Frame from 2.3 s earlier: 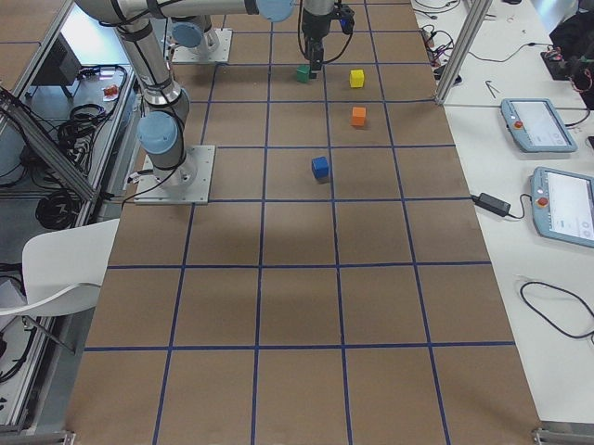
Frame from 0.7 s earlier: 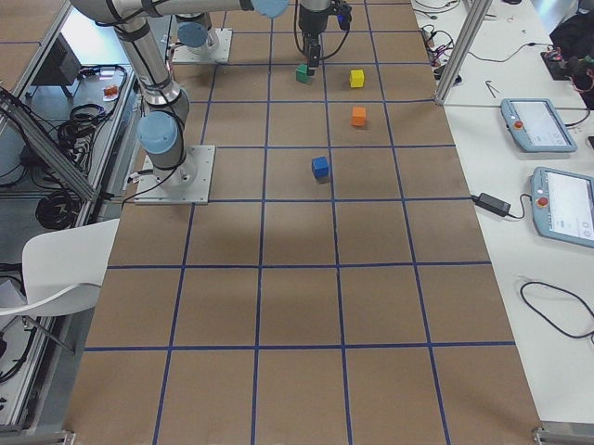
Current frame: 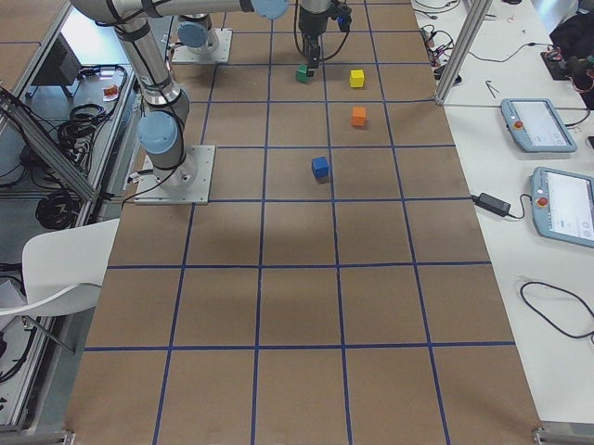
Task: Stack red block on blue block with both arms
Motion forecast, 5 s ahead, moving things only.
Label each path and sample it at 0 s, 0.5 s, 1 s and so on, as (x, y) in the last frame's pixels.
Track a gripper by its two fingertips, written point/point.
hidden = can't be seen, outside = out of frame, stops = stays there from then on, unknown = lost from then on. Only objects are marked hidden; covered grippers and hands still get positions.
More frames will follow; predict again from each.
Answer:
red block: hidden hidden hidden hidden (320, 59) (318, 88) (319, 95) stops
robot's left gripper: (310, 37)/(309, 48) (310, 43)/(310, 55) (310, 46)/(310, 55) (316, 40)/(317, 47) (320, 54)/(322, 61) (318, 84)/(320, 92) (320, 88)/(321, 98) (334, 49)/(336, 61) outside outside outside
robot's right gripper: (306, 57)/(310, 76) (306, 57)/(310, 76) (306, 58)/(310, 76) (306, 58)/(310, 76) (306, 58)/(310, 77) (305, 58)/(309, 77) (304, 60)/(308, 79) (305, 61)/(309, 80) (318, 68)/(323, 87) (333, 70)/(337, 87) (331, 71)/(335, 87)

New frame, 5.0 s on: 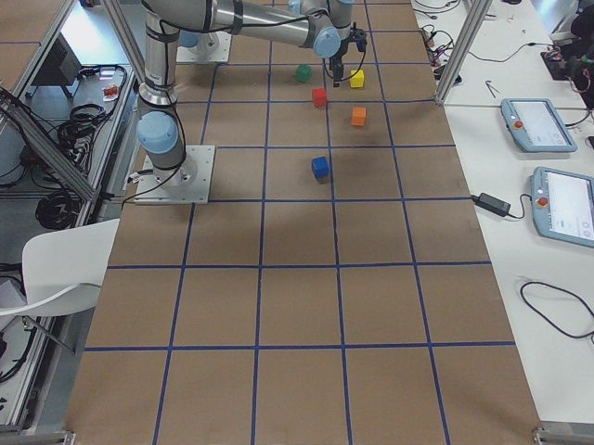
red block: (319, 97) (319, 97) (319, 97) (319, 97) (320, 97) (329, 90) (332, 102) (331, 127) (329, 150) (322, 156) (320, 157)
robot's right gripper: (331, 71)/(335, 87) (326, 77)/(331, 91) (321, 82)/(326, 96) (315, 89)/(319, 103) (317, 92)/(320, 102) (327, 84)/(329, 93) (337, 91)/(338, 101) (332, 121)/(335, 132) (327, 145)/(332, 157) (321, 151)/(326, 162) (318, 152)/(323, 163)

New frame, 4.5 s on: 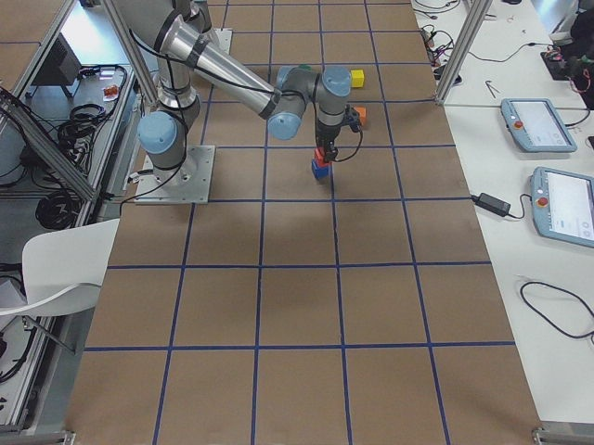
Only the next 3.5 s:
robot's right gripper: (321, 151)/(326, 162) (318, 152)/(323, 163) (318, 148)/(325, 165) (324, 135)/(332, 155) (318, 98)/(324, 120) (310, 67)/(312, 86) (305, 60)/(307, 79) (307, 61)/(309, 79)

